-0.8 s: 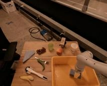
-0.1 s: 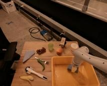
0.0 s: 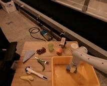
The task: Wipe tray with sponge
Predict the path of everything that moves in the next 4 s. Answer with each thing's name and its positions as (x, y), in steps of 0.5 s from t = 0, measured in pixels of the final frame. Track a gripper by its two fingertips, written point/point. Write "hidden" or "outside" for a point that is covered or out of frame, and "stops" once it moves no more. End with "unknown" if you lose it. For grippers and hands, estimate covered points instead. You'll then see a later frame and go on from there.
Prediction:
blue-gray sponge: (71, 69) (68, 73) (74, 75) (76, 70) (74, 71) (70, 73) (71, 74) (74, 71) (72, 69)
robot's right gripper: (71, 69)/(72, 68) (68, 72)/(68, 71) (74, 75)/(74, 74) (77, 70)/(77, 69) (72, 68)/(72, 67) (67, 71)/(67, 71) (71, 74)/(71, 73) (75, 70)/(75, 69) (71, 68)/(71, 67)

